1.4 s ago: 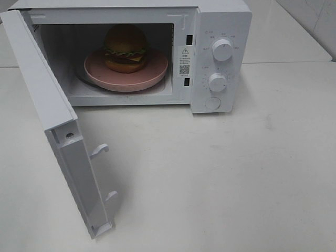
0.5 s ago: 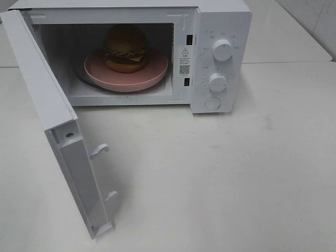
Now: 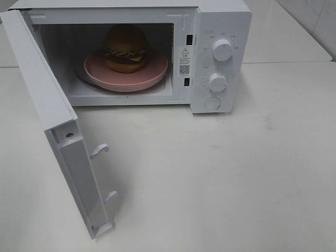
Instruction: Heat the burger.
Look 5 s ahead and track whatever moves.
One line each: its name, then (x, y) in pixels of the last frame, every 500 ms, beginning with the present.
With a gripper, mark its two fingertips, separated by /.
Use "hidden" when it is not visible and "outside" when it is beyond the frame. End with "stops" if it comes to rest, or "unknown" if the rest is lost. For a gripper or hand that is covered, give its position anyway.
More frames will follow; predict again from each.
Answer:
white microwave door: (59, 119) (59, 119) (59, 119) (59, 119) (59, 119) (74, 111) (100, 90) (107, 71) (107, 67) (107, 62) (107, 61)
left gripper: outside outside outside outside outside (45, 96)/(47, 101) (82, 83)/(85, 88) (116, 63)/(120, 66) (127, 60)/(132, 63) (139, 57)/(144, 60) (150, 90)/(155, 94)

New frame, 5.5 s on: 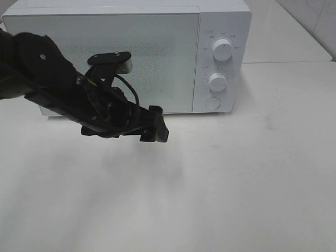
left gripper: (161, 132)/(166, 138) (43, 138)/(93, 137) outside outside outside outside outside outside outside outside outside

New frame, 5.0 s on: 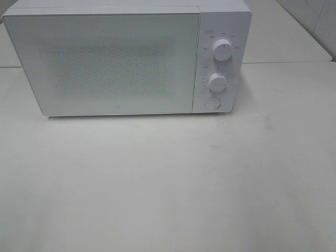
right gripper: outside outside (327, 46)/(335, 45) (304, 65)/(335, 65) (275, 83)/(311, 83) (246, 100)/(285, 101) (219, 92)/(255, 93) (206, 82)/(241, 83) (200, 81)/(234, 81) (199, 83)/(232, 83) (196, 82)/(228, 82)

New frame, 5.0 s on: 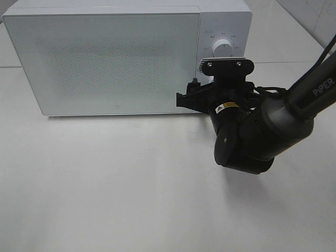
right gripper: (196, 82)/(228, 82) (203, 82)/(227, 82) (208, 81)/(226, 82) (208, 81)/(226, 83) (209, 78)/(226, 86) (215, 74)/(220, 91) (216, 74)/(218, 92) (218, 73)/(215, 92) stops

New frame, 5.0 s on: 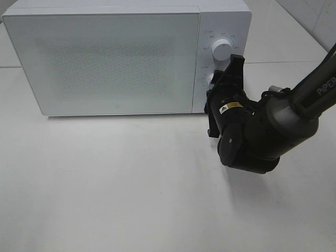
right gripper: (218, 73)/(214, 91) (209, 67)/(205, 98) (204, 62)/(204, 101) (186, 92)/(200, 105) (212, 111)/(225, 115) (236, 134)/(249, 133) (304, 138)/(320, 136) outside outside outside outside

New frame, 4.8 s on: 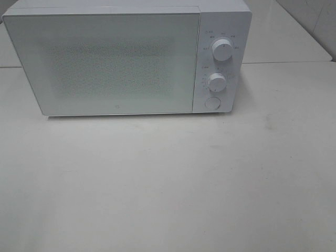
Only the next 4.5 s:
right gripper: outside outside outside outside outside (323, 36)/(335, 35) (312, 55)/(335, 54) (278, 86)/(314, 86) (240, 104)/(278, 104) (219, 108)/(255, 109)

